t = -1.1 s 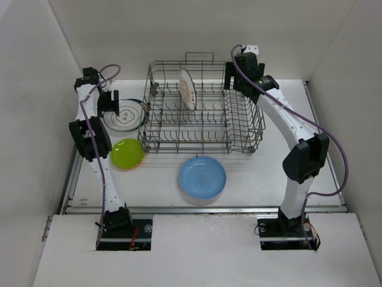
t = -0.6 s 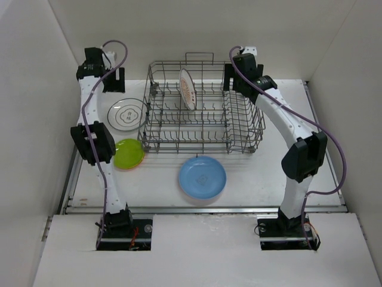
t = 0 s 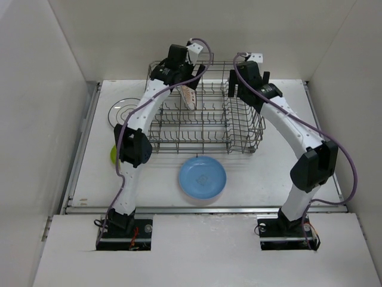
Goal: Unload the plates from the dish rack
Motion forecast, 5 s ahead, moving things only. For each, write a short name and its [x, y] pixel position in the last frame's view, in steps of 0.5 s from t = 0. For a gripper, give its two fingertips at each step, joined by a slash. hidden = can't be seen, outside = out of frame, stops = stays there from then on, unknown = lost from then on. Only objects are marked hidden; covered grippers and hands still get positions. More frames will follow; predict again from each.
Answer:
white plate with orange sunburst pattern: [188, 89] [187, 89] [184, 87] [169, 58] [135, 71] [116, 96] [124, 110] [130, 114] [133, 114] stops
grey wire dish rack: [202, 107] [201, 108] [193, 111] [192, 111] [192, 109] [195, 106] [199, 104] stops
green plate: [127, 154] [125, 154] [116, 155] stops
robot's left gripper: [177, 72]/[195, 81] [181, 82]/[183, 83] [178, 76]/[180, 77] [164, 48]/[166, 48] [92, 76]/[93, 75] [103, 94]/[104, 93] [107, 107]/[109, 106] [115, 124]/[124, 122] [103, 117]/[116, 116] [87, 105]/[106, 100] [51, 107]/[74, 97]
robot's right gripper: [236, 90]/[258, 92] [241, 91]/[263, 93] [241, 92]/[263, 94] [242, 91]/[261, 93] [249, 93]/[252, 93] [251, 84]/[252, 84] [252, 80]/[254, 80] [253, 79]/[254, 79] [254, 69]/[269, 68] [279, 50]/[302, 56] [315, 78]/[334, 93]

